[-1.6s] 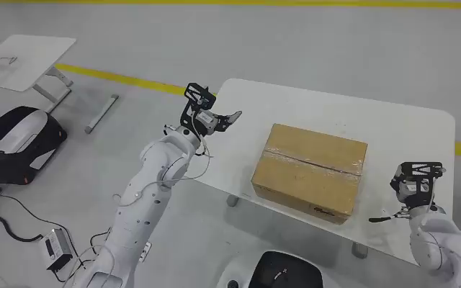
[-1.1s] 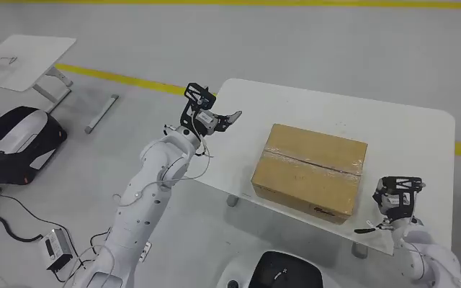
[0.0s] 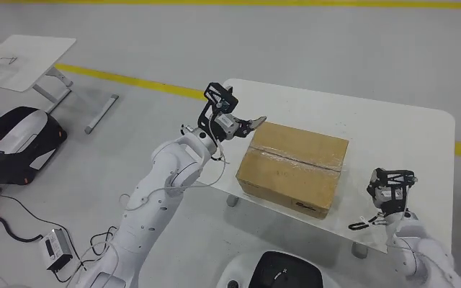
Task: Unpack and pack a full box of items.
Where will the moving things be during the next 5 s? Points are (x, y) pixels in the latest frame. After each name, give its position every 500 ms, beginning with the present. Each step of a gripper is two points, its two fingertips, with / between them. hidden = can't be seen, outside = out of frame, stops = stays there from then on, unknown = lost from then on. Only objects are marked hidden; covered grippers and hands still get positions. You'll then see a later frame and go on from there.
brown cardboard box: (292, 169) (290, 169) (289, 168) (282, 167) (282, 167) (282, 167) (278, 163) stops
clear packing tape strip: (294, 158) (292, 158) (290, 158) (285, 157) (285, 157) (285, 157) (279, 153) stops
robot's left gripper: (230, 89)/(267, 122) (275, 111)/(305, 159) (275, 111)/(304, 159) (297, 124)/(323, 174) (320, 143)/(335, 191) (322, 151)/(331, 184) (320, 153)/(327, 174) (319, 147)/(328, 173) (317, 149)/(323, 168) (317, 150)/(317, 151) (282, 116)/(283, 117)
robot's right gripper: (372, 170)/(372, 170) (389, 181)/(390, 181) (332, 175)/(332, 175) (353, 168)/(353, 168) (392, 175)/(392, 175) (393, 176)/(394, 176) (394, 177)/(395, 177) (394, 175)/(394, 175) (395, 175)/(395, 175) (393, 174)/(394, 174) (366, 160)/(367, 160)

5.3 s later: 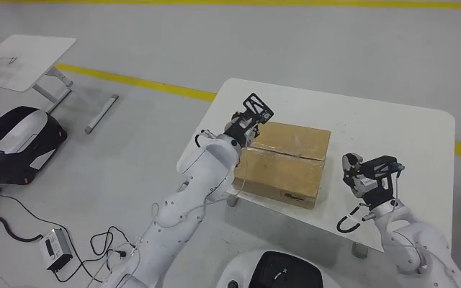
clear packing tape strip: (279, 153) (279, 153) (279, 153) (279, 153) (279, 153) (270, 150) (248, 144) (232, 140) (221, 138) (216, 138) (215, 140)
robot's left gripper: (258, 112)/(258, 112) (290, 139)/(310, 170) (290, 148)/(304, 164) (287, 145)/(305, 165) (290, 148)/(304, 165) (294, 143)/(294, 144) (251, 115)/(251, 115) (220, 112)/(220, 112) (199, 106)/(199, 106) (190, 111)/(190, 111) (185, 117)/(186, 117)
robot's right gripper: (341, 156)/(342, 156) (360, 155)/(360, 155) (376, 161)/(376, 161) (376, 161)/(376, 161) (375, 161)/(376, 161) (371, 160)/(371, 159) (325, 152)/(325, 152) (306, 154)/(306, 154) stops

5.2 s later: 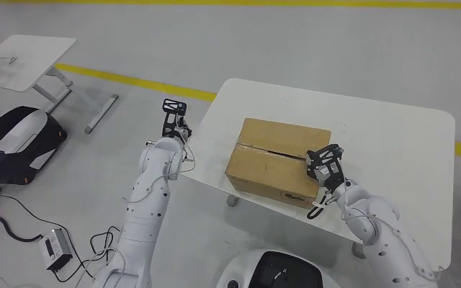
robot's left gripper: (184, 121)/(185, 121) (165, 124)/(191, 131) (142, 131)/(180, 138) (134, 133)/(173, 135) (139, 121)/(175, 114) (138, 116)/(173, 108) (190, 108)/(228, 129) (258, 125)/(286, 171) (286, 122)/(301, 167) (283, 119)/(289, 159) (280, 116)/(282, 154)
robot's right gripper: (304, 155)/(304, 154) (304, 154)/(304, 154) (303, 155)/(304, 155) (303, 156)/(303, 156) (303, 155)/(303, 155) (303, 155)/(304, 154) (320, 144)/(321, 144) (352, 153)/(371, 148) (365, 164)/(398, 159) (374, 167)/(406, 164) (375, 166)/(406, 164)

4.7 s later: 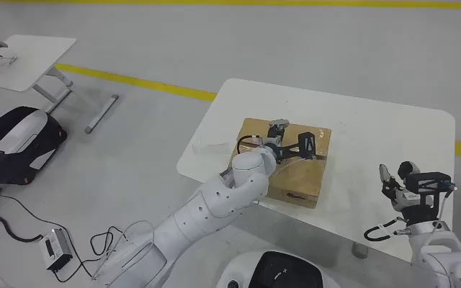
brown cardboard box: (279, 162) (279, 162) (286, 166) (292, 170) (297, 169) (300, 160) stops
robot's left gripper: (281, 117)/(286, 157) (280, 118)/(281, 151) (293, 136)/(293, 137) (303, 140)/(303, 141) (312, 91)/(317, 134) (318, 77)/(326, 120) (317, 88)/(319, 128) (329, 70)/(338, 114) (309, 109)/(319, 160) (307, 129)/(317, 182) (306, 148)/(313, 193)
robot's right gripper: (375, 166)/(404, 164) (376, 166)/(405, 163) (378, 164)/(397, 162) (382, 164)/(403, 163) (393, 168)/(415, 168) (402, 173)/(424, 173) (400, 171)/(422, 171) (391, 167)/(418, 166) (381, 164)/(407, 162) (372, 165)/(403, 162) (364, 170)/(418, 165)

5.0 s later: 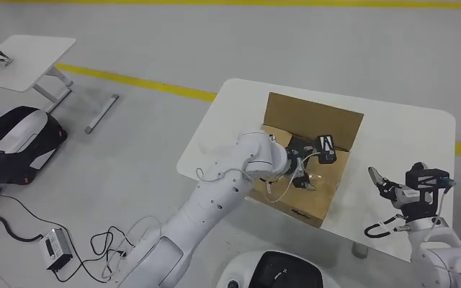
robot's left gripper: (306, 148)/(313, 193) (310, 164)/(312, 207) (307, 166)/(305, 206) (307, 177)/(307, 178) (309, 171)/(309, 173) (306, 150)/(304, 195) (308, 162)/(304, 207) (314, 153)/(312, 196) (313, 160)/(309, 201) (317, 165)/(310, 201) (313, 180)/(311, 188)
robot's right gripper: (364, 170)/(418, 165) (367, 172)/(421, 168) (366, 171)/(420, 168) (363, 169)/(413, 165) (346, 158)/(384, 150) (327, 146)/(350, 139) (334, 135)/(337, 134) (333, 130)/(335, 129) (334, 130)/(336, 129) (338, 128)/(340, 127) (342, 128)/(344, 127)

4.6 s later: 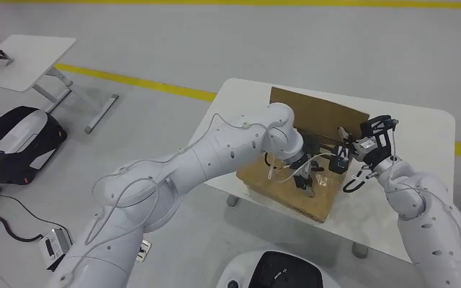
brown cardboard box: (303, 153) (305, 153) (307, 152) (309, 152) (308, 155) (306, 157) (306, 158) (306, 158) (306, 158) (306, 158) (291, 157)
robot's left gripper: (317, 169)/(310, 200) (314, 179)/(312, 186) (306, 178)/(296, 215) (291, 183)/(280, 230) (279, 192)/(270, 237) (281, 183)/(274, 228) (292, 145)/(295, 194) (299, 127)/(320, 170) (299, 123)/(321, 165) stops
robot's right gripper: (339, 127)/(341, 127) (343, 128)/(345, 127) (346, 123)/(349, 123) (342, 124)/(380, 113) (337, 140)/(376, 121) (334, 154)/(334, 154) (340, 155)/(340, 155) (376, 153)/(388, 151) (407, 166)/(408, 166) (372, 155)/(372, 155) (342, 140)/(343, 140)

